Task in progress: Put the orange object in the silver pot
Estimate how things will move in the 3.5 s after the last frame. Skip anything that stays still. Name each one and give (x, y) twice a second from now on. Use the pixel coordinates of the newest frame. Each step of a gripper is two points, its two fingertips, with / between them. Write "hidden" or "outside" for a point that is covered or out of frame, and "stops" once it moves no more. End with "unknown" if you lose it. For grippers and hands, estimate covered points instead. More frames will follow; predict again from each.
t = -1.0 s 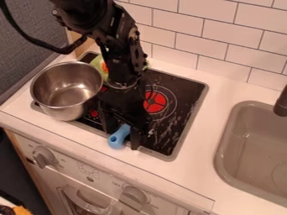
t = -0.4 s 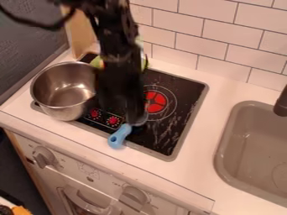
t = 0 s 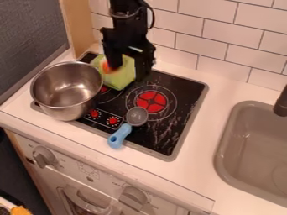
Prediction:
orange and white salmon sushi toy: (112, 61) (112, 61) (112, 61) (108, 57) (101, 50) (91, 65) (80, 80) (69, 94)
black robot gripper: (114, 68)/(141, 79) (107, 55)/(131, 65) (100, 59)/(124, 68) (97, 61)/(121, 70) (92, 54)/(114, 61) (81, 68)/(104, 75) (70, 81)/(95, 89) (59, 95)/(85, 103)

